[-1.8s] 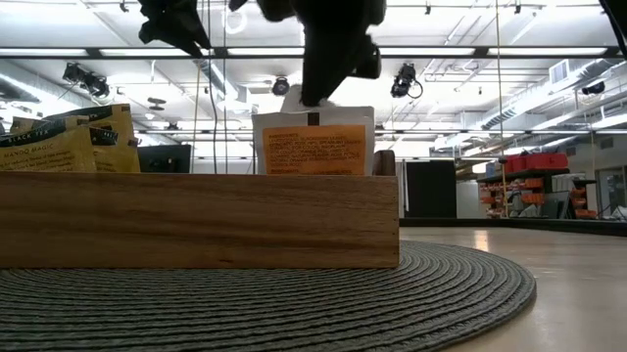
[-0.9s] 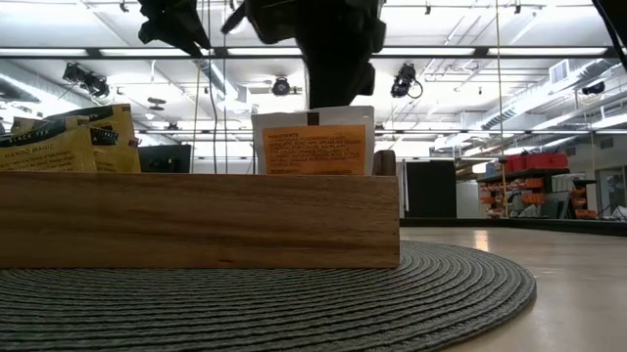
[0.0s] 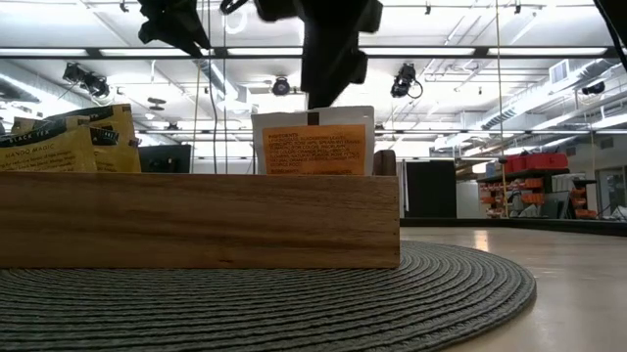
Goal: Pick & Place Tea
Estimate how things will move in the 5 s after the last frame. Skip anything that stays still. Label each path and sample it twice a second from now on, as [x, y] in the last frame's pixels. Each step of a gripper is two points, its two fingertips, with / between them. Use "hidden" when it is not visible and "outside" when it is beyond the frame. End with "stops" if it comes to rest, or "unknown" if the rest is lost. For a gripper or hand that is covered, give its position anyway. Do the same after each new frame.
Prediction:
orange tea packet: hidden hidden hidden hidden hidden hidden [299, 1] hidden hidden hidden [262, 0]
robot's left gripper: [201, 57]/[208, 49] [183, 79]/[191, 72] [176, 99]/[185, 91] [184, 96]/[194, 87] [192, 91]/[202, 82] [212, 77]/[219, 69] outside outside outside outside [267, 4]/[267, 4]
robot's right gripper: [309, 96]/[314, 117] [332, 107]/[342, 114] [364, 186]/[379, 188] [365, 227]/[387, 230] [378, 246]/[380, 246] [372, 167]/[372, 167] [318, 3]/[318, 3] outside outside outside outside

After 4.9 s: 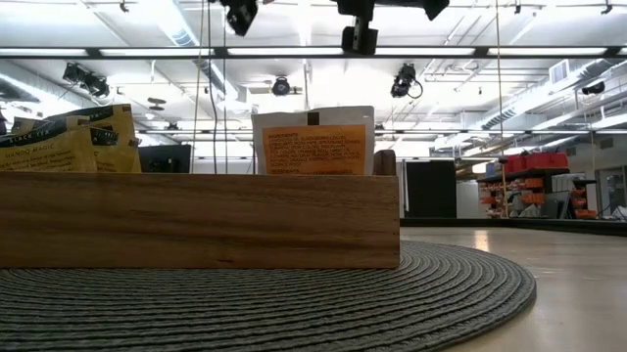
orange tea packet: [267, 0] [246, 1] [228, 5] [236, 44] [201, 103] [187, 138] [188, 160] [194, 180] [188, 193] [178, 199] [178, 199]
robot's left gripper: outside [232, 5]/[232, 5] [220, 4]/[220, 4] [220, 37]/[220, 37] [183, 80]/[183, 80] [170, 119]/[170, 119] [176, 129]/[176, 129] [196, 134]/[193, 132] [243, 87]/[241, 59] [233, 97]/[225, 82] [261, 89]/[256, 88]
robot's right gripper: outside outside/[316, 11] outside/[345, 2] outside outside outside outside outside outside outside/[436, 5] [396, 29]/[401, 44]

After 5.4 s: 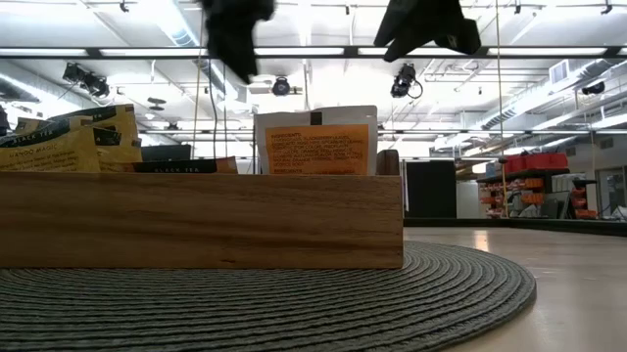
orange tea packet: hidden hidden hidden hidden hidden hidden hidden [225, 18] [230, 1] [231, 0] hidden
robot's left gripper: [248, 83]/[255, 74] [175, 159]/[185, 155] [160, 197]/[175, 191] [152, 213]/[170, 212] [152, 231]/[168, 233] [165, 233]/[166, 233] [180, 169]/[180, 168] [216, 31]/[215, 31] [220, 2]/[220, 2] outside outside
robot's right gripper: [377, 49]/[385, 61] [337, 52]/[347, 64] [336, 63]/[345, 74] [336, 64]/[344, 75] [338, 64]/[345, 75] [338, 65]/[345, 76] [332, 59]/[337, 69] outside/[294, 1] outside outside outside

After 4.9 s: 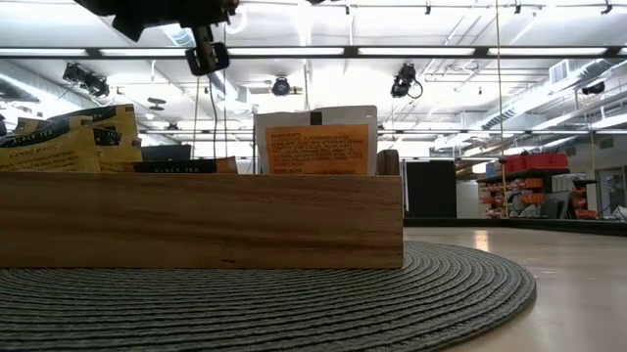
orange tea packet: hidden hidden hidden [276, 10] [314, 37] [332, 50] [320, 45] [311, 40] [305, 14] hidden hidden
robot's left gripper: outside outside [242, 9]/outside [230, 49]/[228, 35] [234, 45]/[231, 39] [295, 25]/[287, 11] [318, 44]/[307, 23] [312, 27]/[309, 21] [308, 11]/[307, 11] outside outside
robot's right gripper: outside outside [271, 7]/[271, 7] [289, 19]/[289, 19] [326, 40]/[326, 40] [341, 58]/[341, 58] [325, 41]/[325, 41] [324, 41]/[324, 41] [351, 3]/[354, 21] outside outside

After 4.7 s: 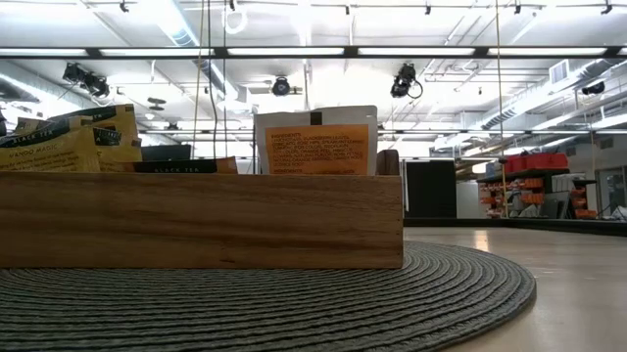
orange tea packet: hidden hidden hidden hidden hidden [296, 0] [290, 1] [271, 0] [250, 11] [241, 45] [234, 99]
robot's left gripper: outside outside outside outside outside outside outside outside outside [236, 27]/[236, 27] [233, 66]/[233, 65]
robot's right gripper: outside outside outside outside outside outside outside outside [339, 8]/[348, 24] outside outside

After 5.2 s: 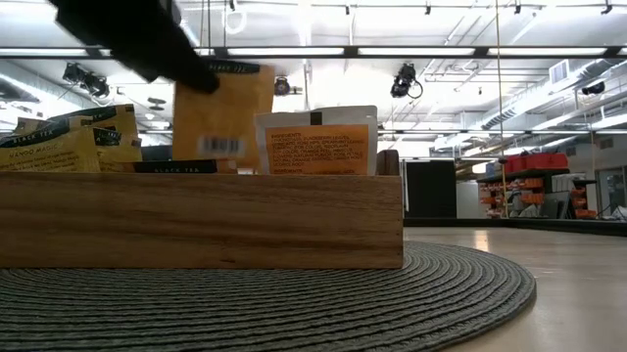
orange tea packet: [178, 199] [190, 197] [183, 189] [185, 181] [184, 181] [184, 181] [184, 181] [184, 181] [184, 181] [177, 182] [165, 183]
orange tea packet: [222, 116] [210, 163] [201, 178] hidden hidden hidden hidden hidden hidden hidden hidden
wooden tea box: [202, 219] [207, 219] [203, 219] [200, 219] [200, 219] [200, 219] [200, 219] [200, 219] [200, 219] [192, 219] [178, 219]
round gray woven placemat: [250, 295] [250, 295] [250, 295] [250, 295] [250, 295] [250, 295] [250, 295] [250, 295] [250, 295] [239, 293] [220, 288]
robot's left gripper: [219, 87]/[219, 87] [203, 133]/[203, 133] [192, 157]/[192, 157] [214, 123]/[206, 112] [230, 59]/[227, 33] [78, 142]/[101, 134] [48, 189]/[90, 190] [41, 226]/[82, 230] [33, 252]/[73, 254] [56, 252]/[76, 252] [81, 218]/[85, 218]

